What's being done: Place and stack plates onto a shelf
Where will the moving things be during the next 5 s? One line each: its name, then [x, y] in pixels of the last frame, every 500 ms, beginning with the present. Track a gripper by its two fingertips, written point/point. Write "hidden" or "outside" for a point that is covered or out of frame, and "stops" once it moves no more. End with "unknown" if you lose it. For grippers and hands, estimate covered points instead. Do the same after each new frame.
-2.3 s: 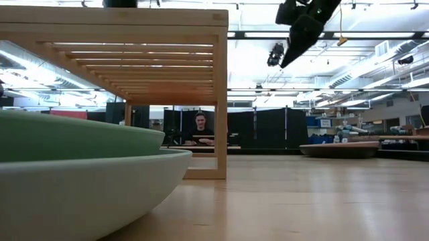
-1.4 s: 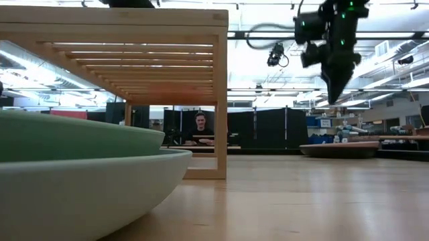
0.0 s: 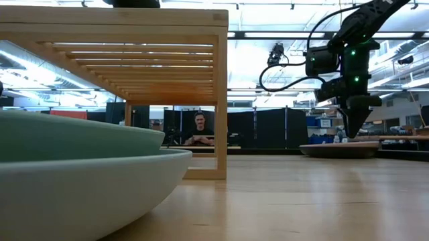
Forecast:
pink plate: [340, 146] [340, 146] [340, 146] [340, 143] [341, 136] [349, 135] [349, 137] [336, 133] [299, 100] [261, 69] [227, 39]
black plate: [339, 151] [339, 151] [339, 151] [339, 148] [340, 142] [349, 144] [352, 148] stops
robot's left gripper: [162, 19]/[161, 12] [162, 19]/[161, 12] [162, 19]/[161, 12] [162, 19]/[161, 12] [162, 19]/[161, 12] [162, 19]/[161, 12] [162, 19]/[161, 12] [162, 19]/[161, 12] [164, 17]/[164, 9] outside outside
robot's right gripper: [351, 137]/[349, 135] [355, 145]/[352, 144] [357, 149]/[356, 148] [350, 144]/[350, 144] [350, 132]/[350, 132] [353, 131]/[353, 131] [350, 132]/[350, 132] [347, 130]/[347, 130] [306, 93]/[305, 92] [280, 68]/[280, 67] [255, 38]/[254, 38]

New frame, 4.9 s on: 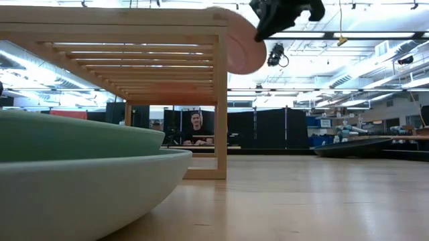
pink plate: [228, 41] [220, 28] [217, 23] [212, 20] [200, 14] [193, 12] [189, 14] [187, 16] [174, 17] [149, 24] [142, 30]
robot's left gripper: outside outside outside outside outside outside outside outside outside outside [130, 20]/[129, 19]
robot's right gripper: [256, 41]/[255, 41] [256, 30]/[255, 29] [261, 26]/[259, 26] [256, 20]/[255, 19] [244, 9]/[242, 8] [241, 7]/[238, 6] [233, 1]/outside outside outside outside outside

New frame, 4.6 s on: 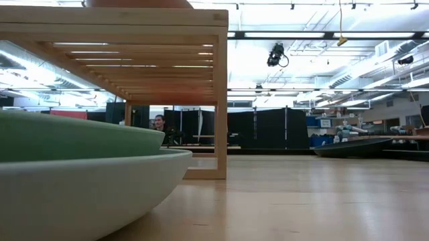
pink plate: [143, 25] [141, 31] [139, 37] [137, 42] [137, 44] stops
robot's left gripper: outside [133, 24]/[131, 23] [129, 22]/[126, 19] [125, 19]/[122, 16] [129, 23]/[117, 13] outside outside outside outside outside outside

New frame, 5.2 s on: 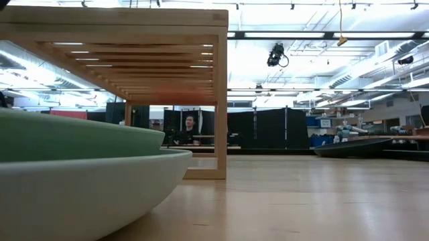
light green plate: [64, 146] [64, 146] [40, 119] [37, 114] hidden hidden hidden hidden hidden [142, 2] [141, 7]
white plate: [70, 191] [70, 191] [34, 185] stops
robot's left gripper: outside outside outside outside outside outside outside outside outside [99, 12]/[100, 11] [96, 20]/[98, 19]

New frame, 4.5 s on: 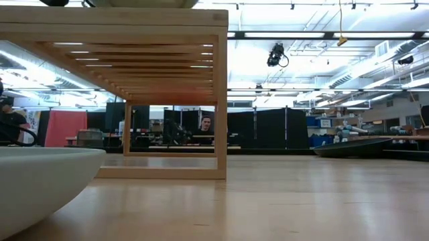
light green plate: [142, 2] [141, 7] [140, 12] [139, 17] [138, 19] [135, 31] [136, 33] stops
robot's left gripper: [99, 12]/[100, 11] [96, 20]/[98, 19] [97, 34]/[98, 34] [101, 42]/[104, 41] [100, 42]/[104, 41] [98, 43]/[105, 40] [93, 44]/[108, 36] [69, 24]/[84, 12] outside outside outside

